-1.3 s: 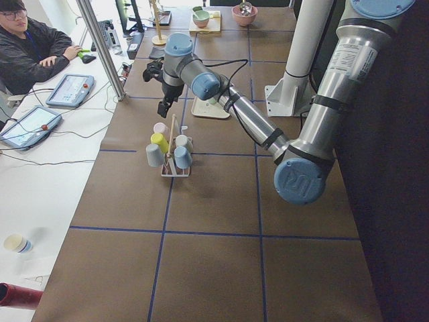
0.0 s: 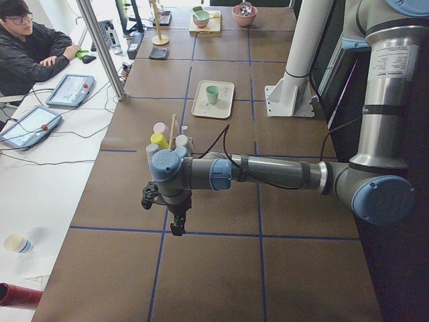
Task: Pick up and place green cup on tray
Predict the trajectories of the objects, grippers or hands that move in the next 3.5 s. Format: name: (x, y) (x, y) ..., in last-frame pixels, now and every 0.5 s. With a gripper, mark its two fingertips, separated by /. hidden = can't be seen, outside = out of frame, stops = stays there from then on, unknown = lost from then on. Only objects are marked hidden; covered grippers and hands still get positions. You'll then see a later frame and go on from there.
robot's left gripper: (183, 232)/(189, 209) (193, 243)/(197, 219) (192, 243)/(197, 219) (187, 240)/(192, 216) (184, 239)/(190, 214) stops
robot's right gripper: (203, 5)/(203, 1) (203, 3)/outside (203, 3)/outside (207, 4)/outside stops

